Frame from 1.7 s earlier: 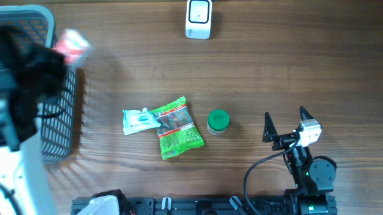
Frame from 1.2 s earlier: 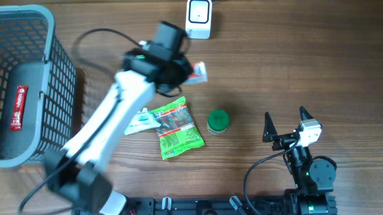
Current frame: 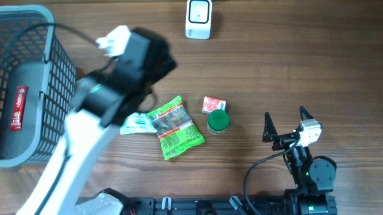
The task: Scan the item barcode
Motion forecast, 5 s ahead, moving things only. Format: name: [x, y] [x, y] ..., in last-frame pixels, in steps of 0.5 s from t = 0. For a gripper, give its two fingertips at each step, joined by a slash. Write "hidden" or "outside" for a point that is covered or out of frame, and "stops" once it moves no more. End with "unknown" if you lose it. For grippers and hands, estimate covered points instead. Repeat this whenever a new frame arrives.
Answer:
red coffee stick sachet: [19, 108] hidden [19, 108] [18, 108] [18, 107] hidden [13, 101] [57, 72] [123, 33] [138, 32] [138, 32]
robot's left gripper: [130, 75]/[160, 53] [14, 118]/[18, 78] [19, 138]/[11, 108] [20, 135]/[17, 108] [15, 133]/[15, 106] [14, 124]/[15, 115] [19, 121]/[19, 120] outside [141, 60]/[141, 60] [204, 83]/[204, 83] [157, 81]/[183, 66]

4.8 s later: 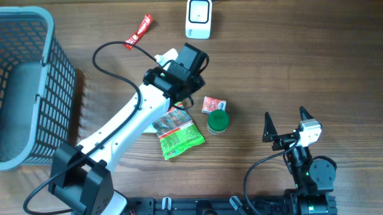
red coffee stick sachet: [138, 32] [138, 32] [138, 32] [138, 32] [138, 31] [137, 30] [157, 48] [196, 76] [212, 84] [215, 82] [216, 79]
robot's left gripper: [187, 84]/[192, 81] [128, 49]/[156, 37] [123, 38]/[151, 40] [116, 36]/[142, 38] [123, 40]/[147, 43] [132, 42]/[133, 42] [150, 53]/[150, 53] [198, 90]/[198, 90] [197, 95]/[197, 95] [193, 98]/[210, 99] [180, 89]/[180, 89]

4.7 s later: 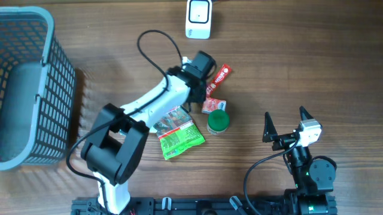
robot's left gripper: [190, 93]/[190, 93] [186, 86]/[186, 86] [209, 82]/[209, 82] [209, 86]/[209, 86] [179, 74]/[192, 73] [145, 75]/[181, 72] [103, 100]/[142, 88] [92, 104]/[128, 85] [79, 103]/[113, 79] [86, 96]/[120, 72] [87, 96]/[121, 72]
robot's right gripper: [267, 113]/[299, 107] [267, 113]/[299, 107] [267, 113]/[299, 107] [267, 113]/[299, 107] [267, 113]/[299, 107] [268, 112]/[300, 107] [254, 126]/[279, 116] [235, 112]/[244, 121] [215, 121]/[222, 152] [219, 109]/[222, 138] [217, 108]/[222, 136]

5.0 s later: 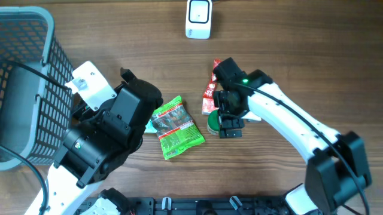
small jar with green lid: [218, 121] [218, 123] [218, 122] [217, 121] [219, 121] [223, 129] [220, 134] [217, 134] [210, 111] [205, 63] [209, 21]
robot's right gripper: [217, 108]/[222, 136] [218, 114]/[223, 140] [213, 115]/[220, 134] [211, 115]/[223, 130] [208, 117]/[226, 125] [210, 130]/[228, 135] [209, 133]/[226, 139] [205, 135]/[220, 142] [199, 120]/[212, 123] [189, 56]/[203, 56] [198, 17]/[215, 16]

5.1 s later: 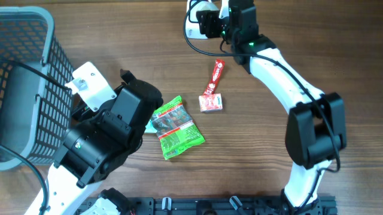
small jar with green lid: [209, 13] [210, 5] [200, 5] hidden hidden hidden hidden [373, 89] stops
robot's right gripper: [199, 13]/[216, 12] outside outside [204, 3]/[222, 2] [261, 19]/[278, 19] [336, 57]/[351, 65] [369, 77]/[377, 102] outside [229, 46]/[256, 47] [215, 68]/[231, 65] [214, 69]/[220, 67]

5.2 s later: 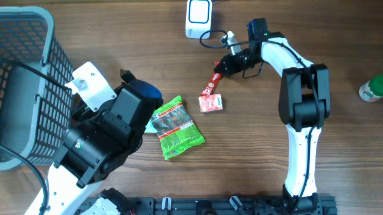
small pink tissue packet: [211, 103] [217, 110] stops
red coffee stick sachet: [213, 79] [232, 76] [251, 70] [244, 62] [241, 57] [222, 35] [198, 7] [199, 4] [206, 9] [217, 17] [229, 26]
robot's right gripper: [215, 71]/[215, 71] [240, 65]/[240, 65] [263, 68]/[263, 69] [256, 70]/[256, 70] [255, 69]/[255, 69] [236, 25]/[236, 25] outside [214, 7]/[214, 8] [228, 7]/[228, 7] [223, 11]/[223, 11] [247, 15]/[248, 15]

